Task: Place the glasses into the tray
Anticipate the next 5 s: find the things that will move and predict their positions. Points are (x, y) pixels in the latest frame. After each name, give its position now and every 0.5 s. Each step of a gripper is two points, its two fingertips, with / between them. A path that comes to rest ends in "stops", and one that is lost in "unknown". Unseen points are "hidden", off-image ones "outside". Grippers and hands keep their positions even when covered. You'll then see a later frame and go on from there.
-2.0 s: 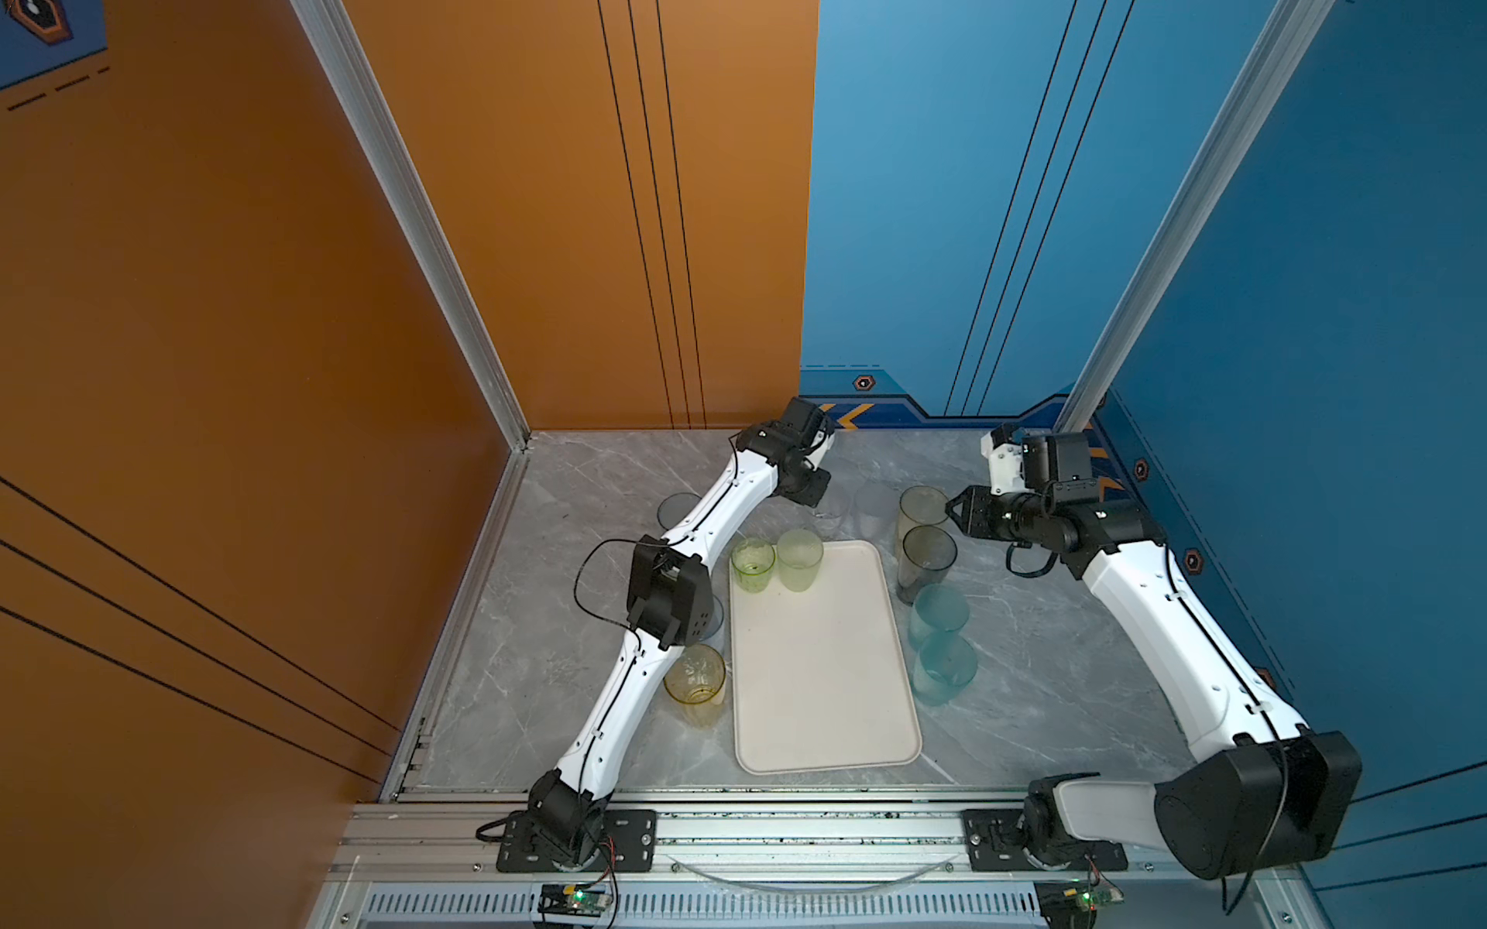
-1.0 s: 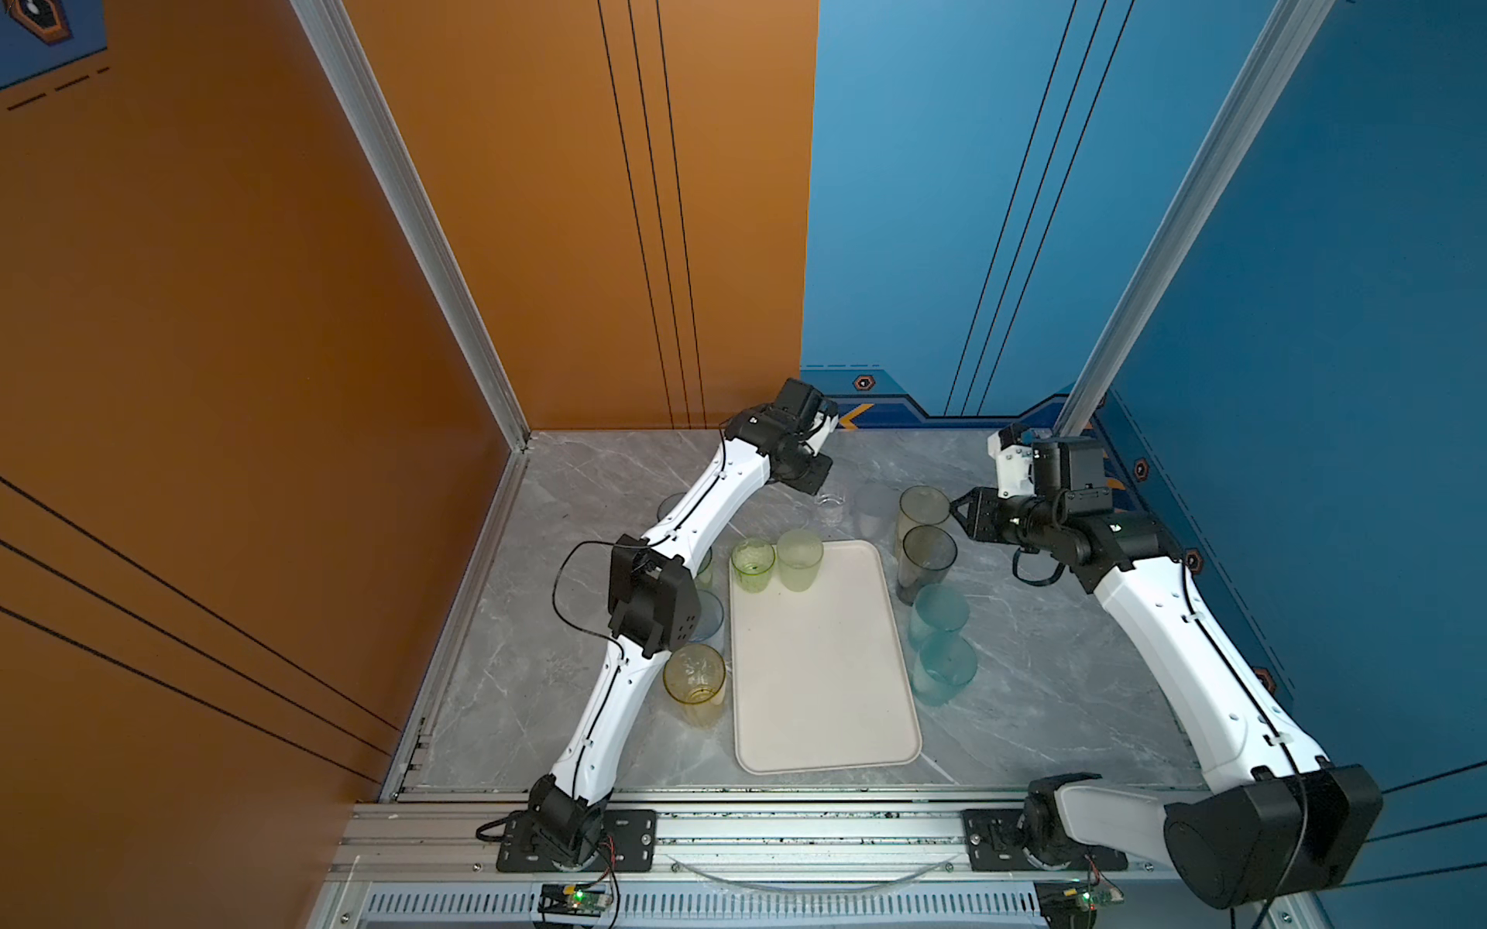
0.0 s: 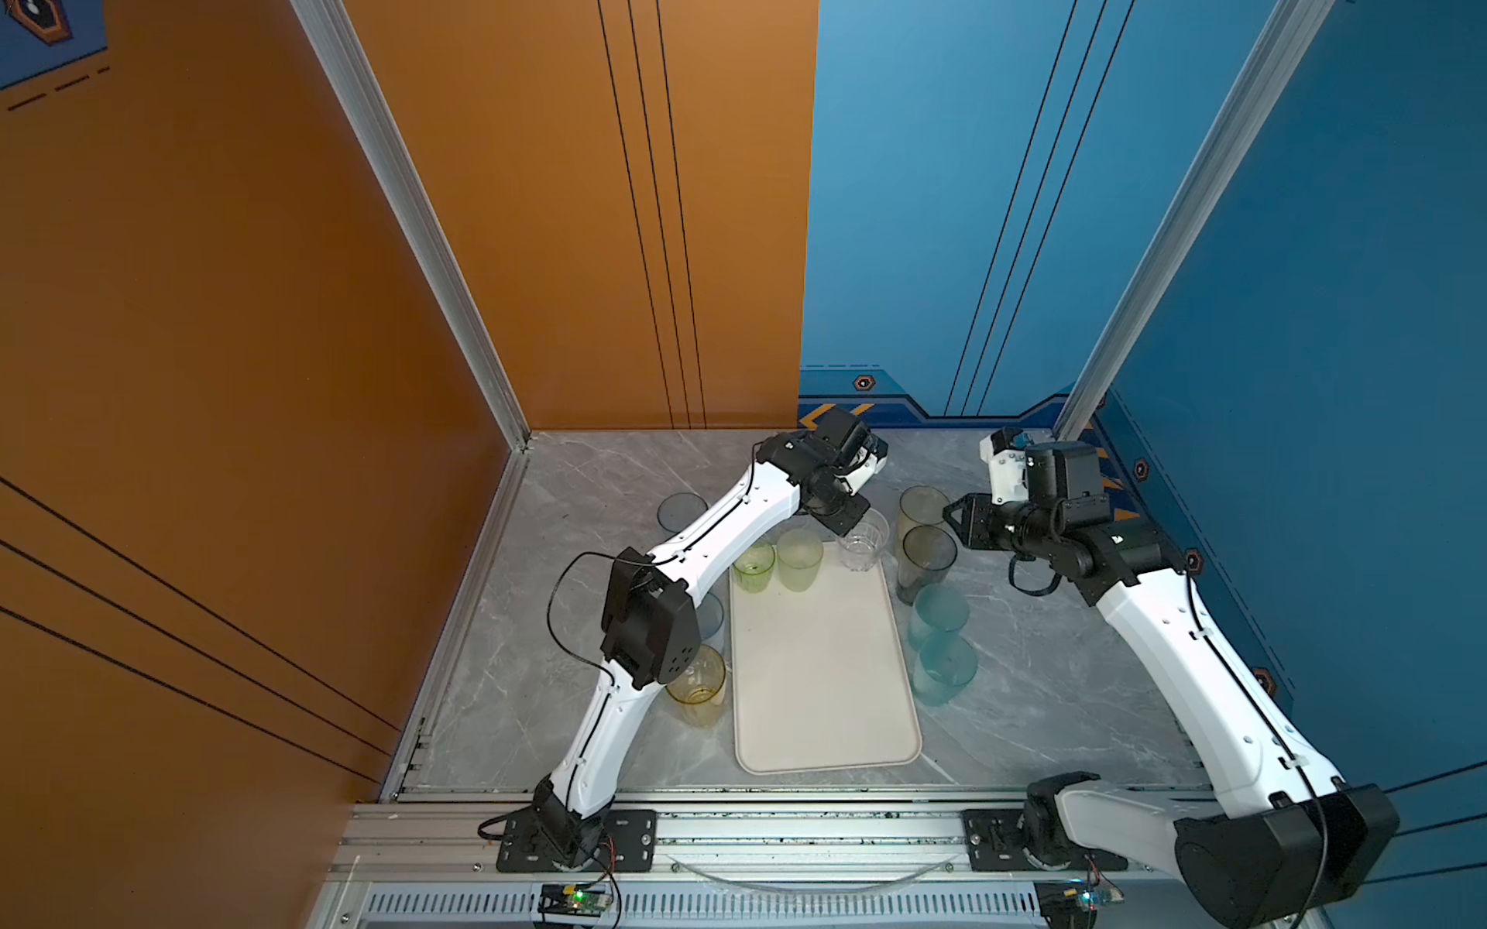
robot's left gripper: (847, 515)/(848, 516) (843, 532)/(844, 533) (840, 531)/(841, 532) (838, 533)/(842, 536) (837, 524)/(846, 531) (827, 491)/(836, 498) (769, 519)/(782, 526) (676, 537)/(692, 539) stops
robot's right gripper: (946, 513)/(962, 514) (947, 514)/(963, 515) (945, 516)/(960, 517) (941, 517)/(956, 518) (938, 515)/(954, 516) (930, 505)/(947, 506) (927, 501)/(950, 502) (907, 465)/(928, 466) (893, 456)/(905, 456) (896, 472)/(907, 471) (890, 483)/(901, 482)

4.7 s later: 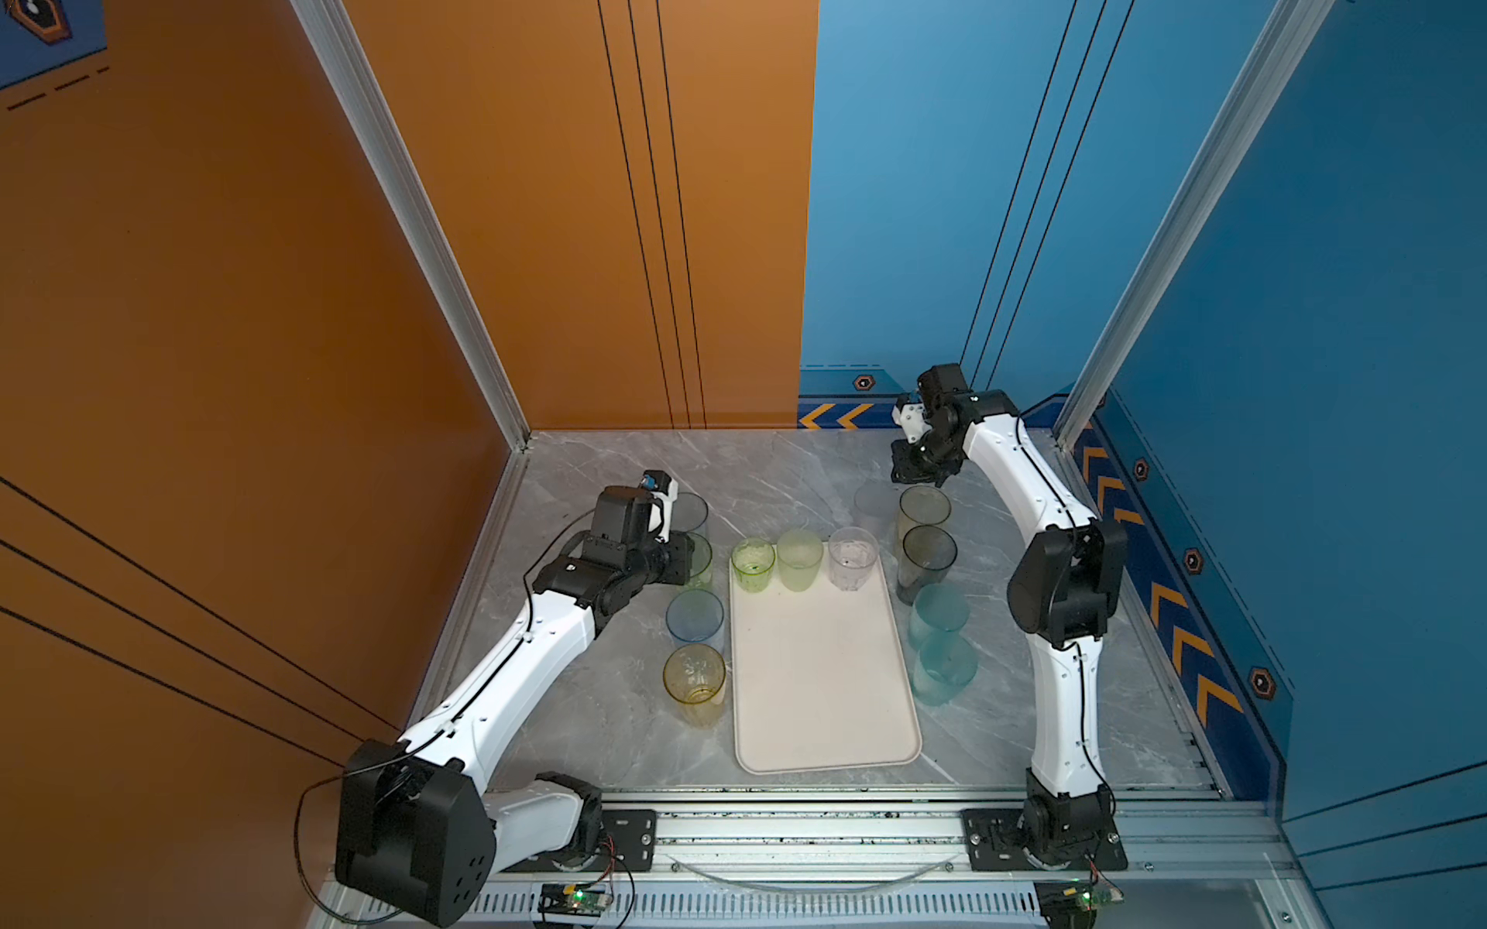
clear glass: (876, 509) (876, 509) (876, 509) (876, 509) (874, 509) (870, 504) (864, 488) (858, 473) (856, 510) (855, 551) (861, 582)
robot's left gripper: (678, 545)/(693, 546) (680, 544)/(694, 545) (680, 544)/(694, 545) (678, 544)/(693, 545) (678, 544)/(692, 545) (679, 544)/(693, 545) (680, 544)/(694, 545) (680, 543)/(695, 545) (687, 528)/(702, 531) (682, 511)/(697, 513) (692, 514)/(707, 517)
robot's right gripper: (895, 478)/(906, 477) (887, 484)/(898, 482) (886, 484)/(896, 482) (883, 488)/(893, 486) (879, 494)/(887, 491) (878, 491)/(880, 490) (874, 487)/(875, 487) (871, 448)/(873, 447) (869, 443)/(870, 442) (883, 528)/(884, 527) (887, 568)/(888, 567)

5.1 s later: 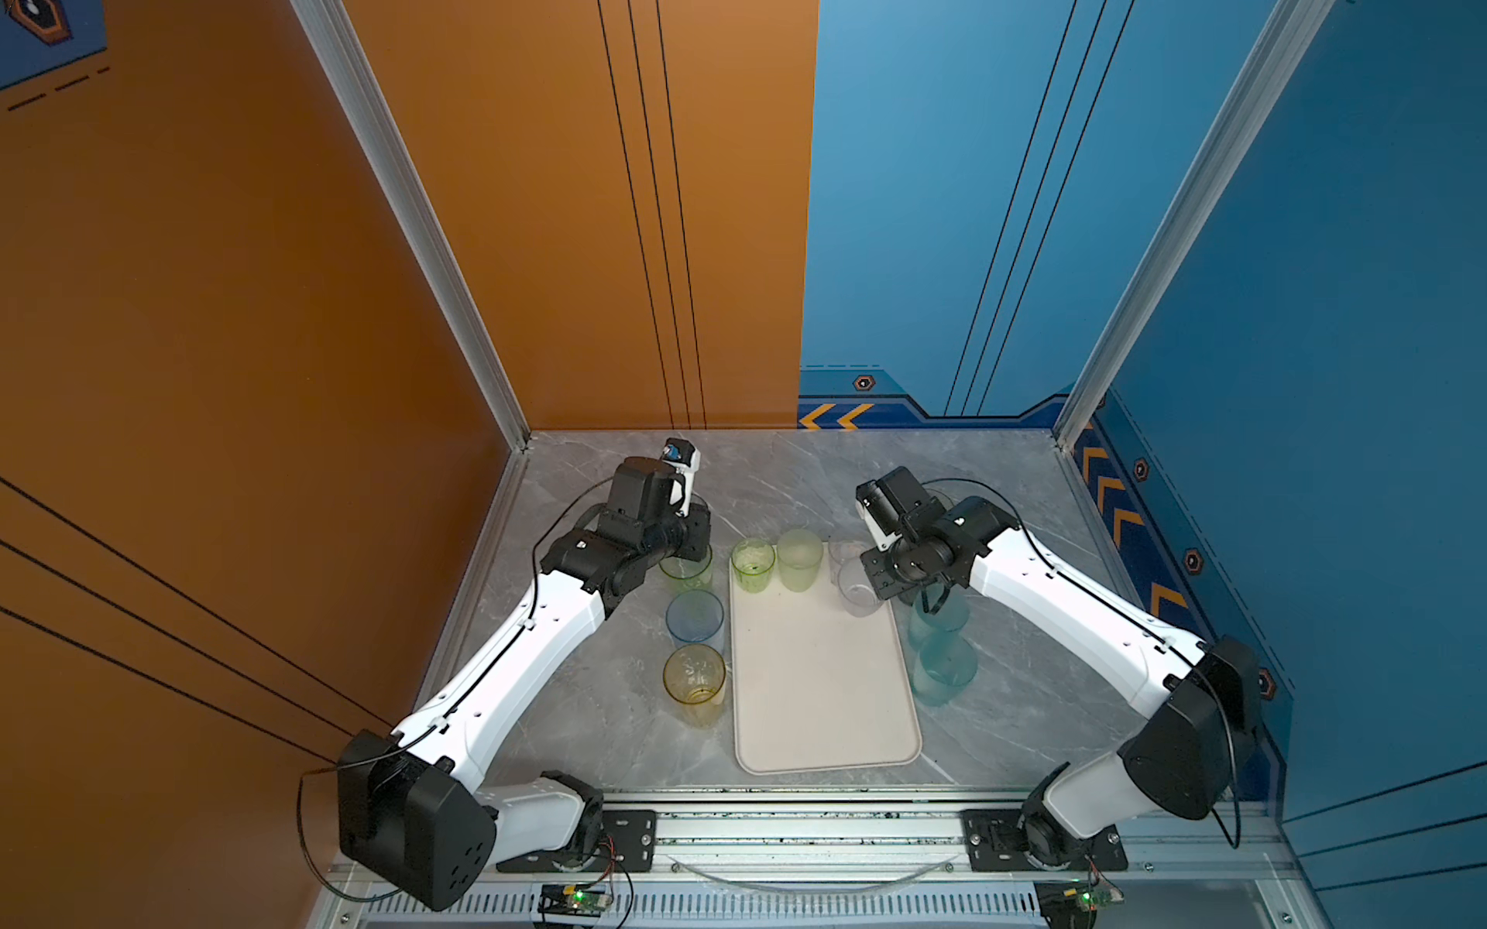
robot's left gripper: (694, 513)/(709, 517) (698, 514)/(713, 518) (699, 516)/(714, 520) (702, 518)/(718, 521) (703, 518)/(719, 522) (706, 519)/(721, 523) (723, 530)/(738, 535) (741, 531)/(755, 537) stops
robot's right gripper: (885, 571)/(886, 570) (884, 580)/(886, 579) (881, 588)/(883, 588) (884, 593)/(887, 592) (882, 596)/(890, 594) (878, 597)/(891, 593) (874, 578)/(890, 574) (971, 557)/(983, 557) (981, 603)/(991, 604) (967, 605)/(977, 606) (964, 608)/(973, 609)

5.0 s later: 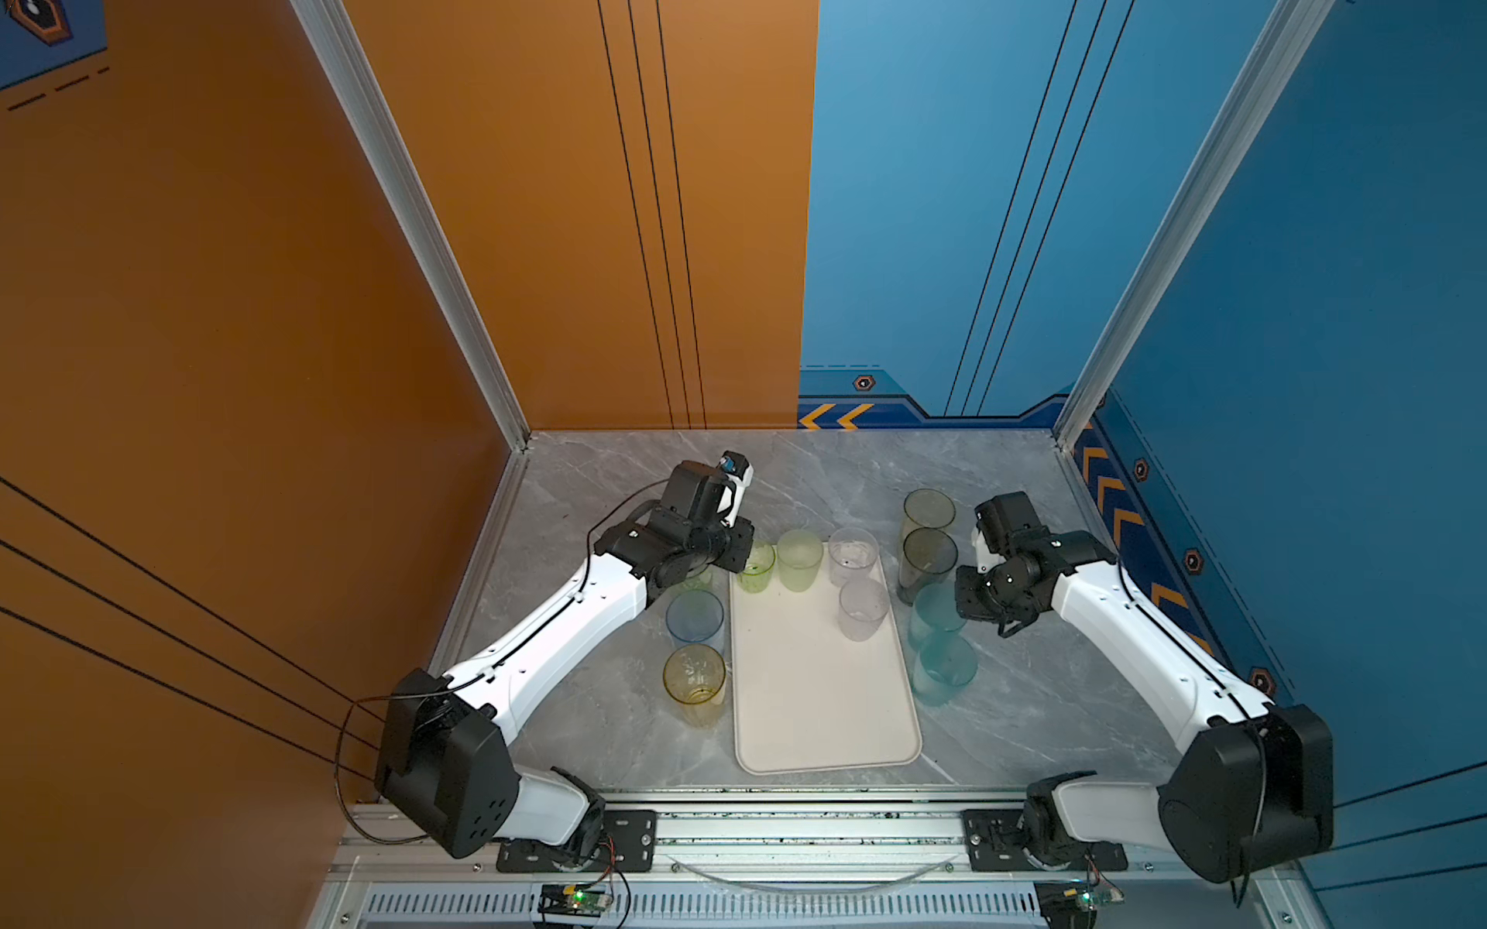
teal glass: (939, 615) (938, 615) (936, 615) (938, 611) (942, 594) (914, 552) (830, 575) (805, 596) stops
robot's right gripper: (963, 607)/(973, 609) (960, 608)/(967, 609) (961, 610)/(964, 610) (968, 607)/(970, 608) (1007, 606)/(1009, 606) (983, 533)/(985, 533) (842, 561)/(843, 560) (823, 576)/(825, 575) (828, 574)/(829, 573) (829, 581)/(831, 580) (829, 587)/(833, 585)

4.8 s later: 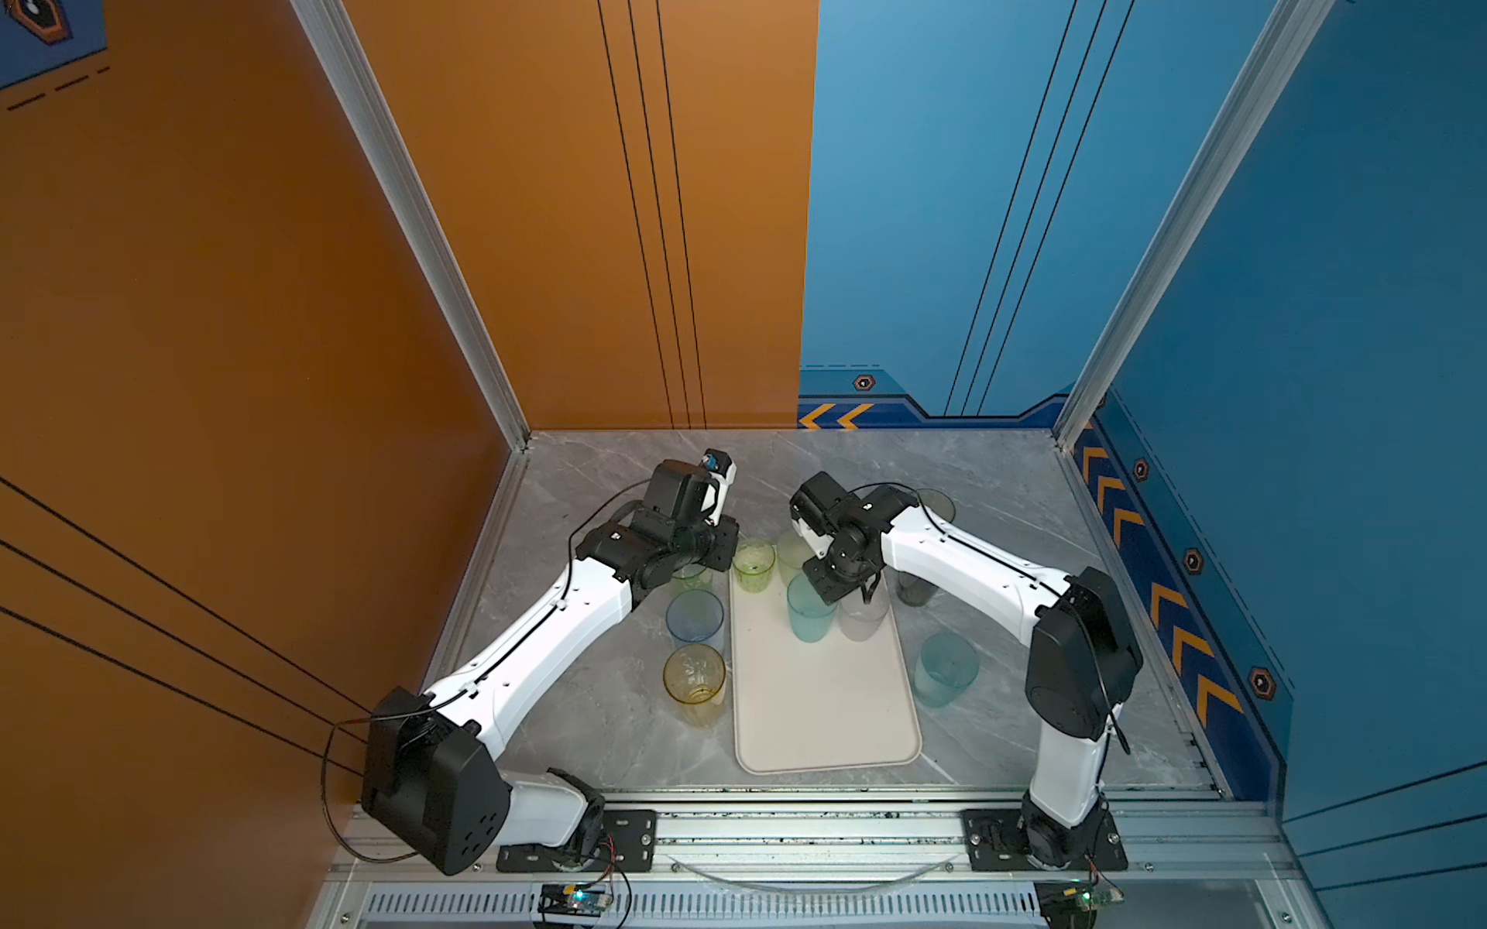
robot's right gripper: (831, 585)/(833, 584) (827, 589)/(834, 585) (824, 589)/(835, 582) (830, 575)/(843, 568) (930, 582)/(943, 580) (986, 644)/(997, 645) (980, 658)/(991, 659) (979, 665)/(990, 666) (974, 665)/(984, 666) stops

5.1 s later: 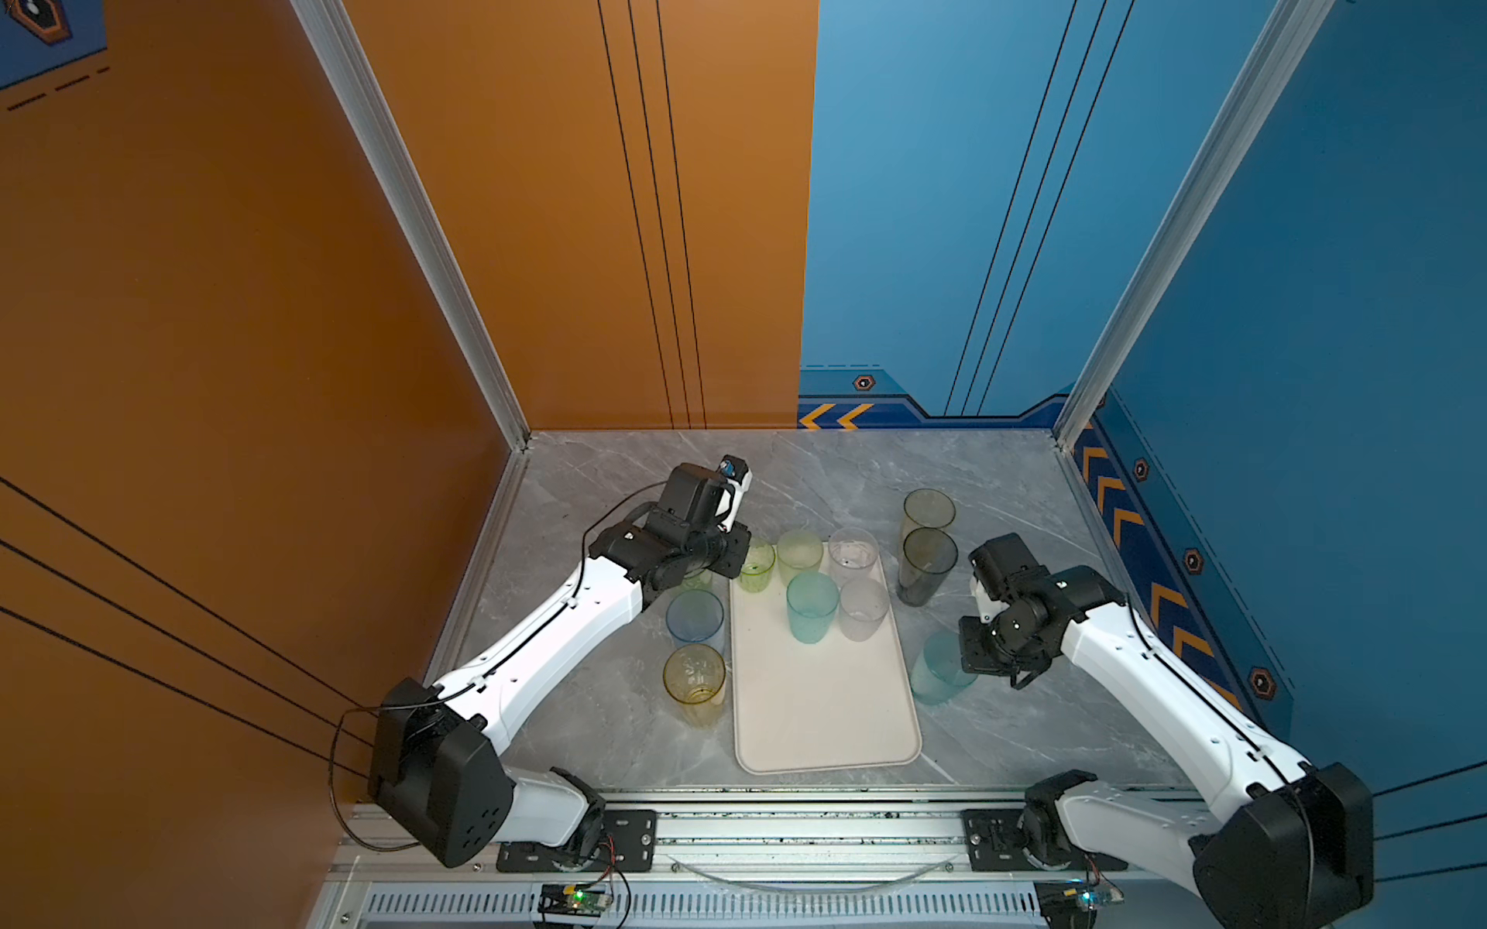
teal glass: (941, 669) (928, 621) (836, 578) (771, 571) (758, 593) (753, 608) stops
robot's left gripper: (732, 533)/(746, 539) (716, 531)/(731, 536) (693, 521)/(709, 526) (672, 518)/(689, 522) stops
robot's right gripper: (975, 664)/(977, 664) (972, 625)/(974, 624) (861, 560)/(863, 559) (791, 553)/(792, 551) (772, 573)/(773, 572) (766, 586)/(767, 585) (768, 583)/(770, 581) (771, 581)/(772, 579) (774, 585)/(776, 582) (771, 588)/(777, 580) (775, 569)/(787, 557)

